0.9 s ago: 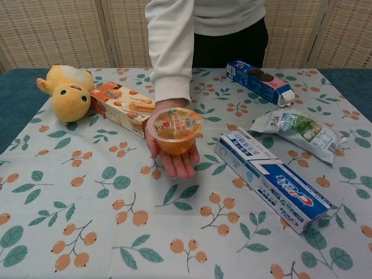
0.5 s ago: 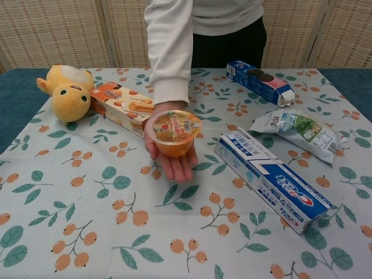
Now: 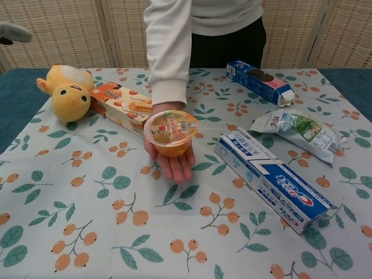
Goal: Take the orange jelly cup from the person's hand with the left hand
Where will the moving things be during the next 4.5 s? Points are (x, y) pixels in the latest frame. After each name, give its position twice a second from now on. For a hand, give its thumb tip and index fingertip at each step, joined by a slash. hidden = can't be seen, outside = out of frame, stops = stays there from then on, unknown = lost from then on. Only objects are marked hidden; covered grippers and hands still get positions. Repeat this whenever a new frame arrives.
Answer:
orange jelly cup: (171, 133) (171, 133) (173, 133) (173, 131) (170, 133) (134, 113) (84, 132) (70, 151) (65, 155) (62, 155)
left robot hand: (0, 102)/(31, 38) (89, 145)/(146, 85) (136, 152)/(192, 103) (151, 157)/(207, 112) (163, 156)/(198, 129) (132, 138)/(164, 108) (81, 157)/(114, 127) (61, 172)/(104, 137) outside outside

